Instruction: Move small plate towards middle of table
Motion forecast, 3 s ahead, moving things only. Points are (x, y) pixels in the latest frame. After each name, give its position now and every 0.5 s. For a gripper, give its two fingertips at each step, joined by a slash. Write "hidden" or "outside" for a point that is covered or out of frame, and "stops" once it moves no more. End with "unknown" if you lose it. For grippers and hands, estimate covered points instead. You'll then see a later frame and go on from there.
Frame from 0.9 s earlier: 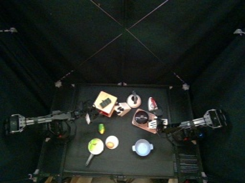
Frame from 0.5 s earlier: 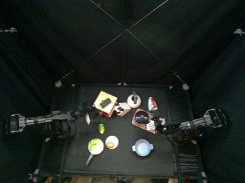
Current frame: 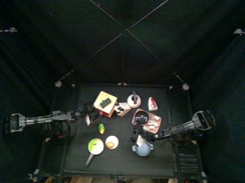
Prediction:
small white plate: (112, 142) (112, 142) (112, 142) (112, 142) (113, 141) (117, 138) (119, 134)
brown oval food item: (110, 145) (110, 145) (110, 145) (110, 145) (112, 144) (115, 140) (117, 137)
robot's right gripper: (128, 140)/(131, 133) (116, 143)/(119, 136) (113, 142)/(116, 135) (113, 142)/(116, 136) (115, 140)/(117, 135) (120, 133)/(123, 129) (120, 132)/(123, 128)

